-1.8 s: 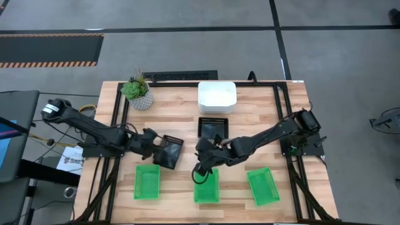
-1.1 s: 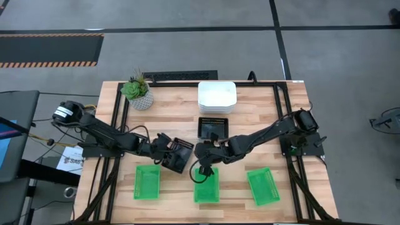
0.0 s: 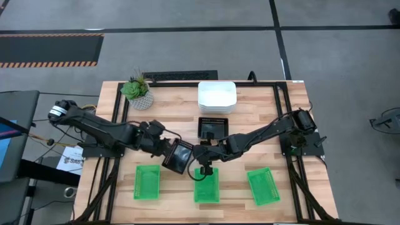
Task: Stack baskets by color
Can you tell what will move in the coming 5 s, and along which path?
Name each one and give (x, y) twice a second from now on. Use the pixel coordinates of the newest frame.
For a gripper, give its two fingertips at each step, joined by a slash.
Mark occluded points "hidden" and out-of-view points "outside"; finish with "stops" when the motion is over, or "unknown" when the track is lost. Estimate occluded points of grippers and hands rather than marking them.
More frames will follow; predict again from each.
black plastic basket: (178, 156) (178, 156) (187, 162) (191, 167) (189, 169) (189, 169) (192, 166) stops
green plastic basket: (206, 185) (206, 185) (208, 187) (214, 193) (214, 193) (214, 193) (216, 194) (226, 201) stops
robot's left gripper: (163, 133)/(169, 139) (162, 141)/(169, 145) (178, 147)/(184, 151) (185, 144)/(190, 149) (181, 141)/(185, 146) (175, 141)/(180, 146) (175, 141)/(180, 146) (173, 139)/(178, 144) (170, 136)/(175, 141) stops
robot's right gripper: (195, 158)/(196, 150) (195, 160)/(196, 153) (196, 162)/(196, 155) (207, 158)/(206, 152) (199, 167)/(198, 160) (193, 182)/(191, 176) (196, 183)/(194, 177) (201, 177)/(198, 171) (206, 174)/(200, 169) (204, 170)/(198, 164) (206, 170)/(200, 165)

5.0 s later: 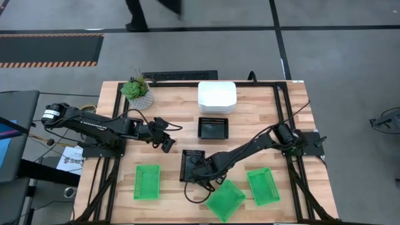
black plastic basket: (192, 166) (191, 164) (195, 159) (204, 144) (212, 127) (215, 123) (215, 125) stops
robot's left gripper: (170, 136)/(175, 141) (169, 136)/(174, 141) (169, 135)/(174, 140) (156, 116)/(161, 120) (149, 114)/(154, 118) stops
robot's right gripper: (206, 170)/(200, 165) (202, 167)/(200, 165) (202, 165)/(202, 165) (214, 141)/(214, 141) (220, 129)/(220, 129) (218, 131)/(218, 131) (218, 133)/(218, 131) (218, 133)/(218, 128) (216, 130)/(218, 125) (240, 159)/(243, 155) (250, 181)/(258, 176)

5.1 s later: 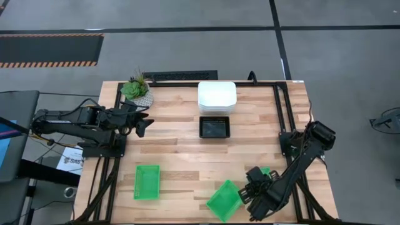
green plastic basket: (263, 186) (262, 178) (250, 163) (235, 155) (221, 153) (214, 154) stops
green plastic basket: (226, 201) (226, 201) (226, 201) (226, 201) (226, 201) (226, 201) (226, 201) (226, 201) (226, 201) (230, 207) (233, 213)
robot's right gripper: (249, 183)/(257, 179) (251, 183)/(256, 179) (244, 167)/(244, 167) (222, 163)/(222, 163) (215, 162)/(215, 161) (212, 164)/(213, 158) (222, 171)/(222, 164) (227, 194)/(226, 187) (223, 195)/(220, 187) (223, 193)/(220, 186) (227, 205)/(225, 197)

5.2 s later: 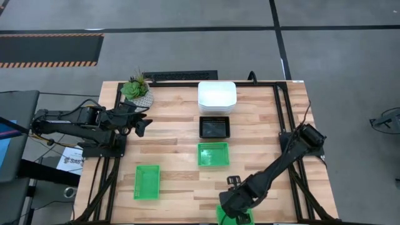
green plastic basket: (235, 215) (235, 215) (235, 215) (235, 215) (235, 215) (236, 211) (227, 184) (216, 151) (216, 153) stops
robot's right gripper: (232, 209)/(230, 201) (233, 208)/(231, 197) (231, 208)/(230, 198) (232, 208)/(231, 198) (231, 209)/(230, 199) (233, 200)/(233, 199) (228, 159)/(228, 158) (214, 141)/(214, 140) (213, 146)/(213, 145) stops

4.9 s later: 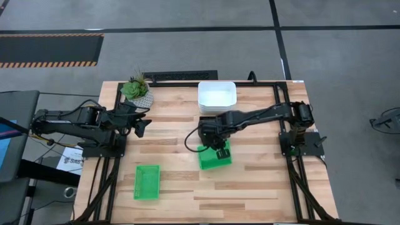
green plastic basket: (147, 182) (147, 182) (147, 182) (147, 182) (147, 182) (147, 182) (147, 182) (147, 182) (149, 182) (158, 180) (175, 180)
robot's left gripper: (146, 115)/(152, 120) (146, 115)/(152, 120) (146, 115)/(151, 120) (146, 115)/(151, 121) (146, 116)/(151, 122) (147, 134)/(151, 139) (145, 155)/(150, 160) (137, 172)/(143, 178) (127, 180)/(135, 186) (147, 182)/(153, 188) (168, 173)/(173, 181)
robot's right gripper: (213, 147)/(212, 144) (210, 146)/(209, 140) (210, 144)/(210, 144) (211, 145)/(210, 142) (206, 141)/(205, 133) (213, 167)/(210, 159) (221, 183)/(220, 175) (224, 187)/(223, 178) (224, 186)/(223, 178) (223, 187)/(222, 178) (214, 174)/(214, 166)

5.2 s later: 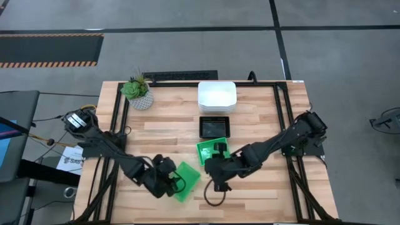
robot's left gripper: (176, 170)/(180, 178) (168, 167)/(172, 175) (156, 174)/(160, 182) (151, 185)/(156, 191) (155, 187)/(162, 192) (161, 177)/(167, 182) (153, 171)/(160, 176) (151, 172)/(157, 178) stops
robot's right gripper: (208, 171)/(208, 164) (198, 173)/(198, 166) (187, 170)/(187, 163) (183, 168)/(183, 161) (184, 168)/(183, 161) (182, 172)/(181, 164) (178, 174)/(175, 164) (175, 165)/(172, 156) stops

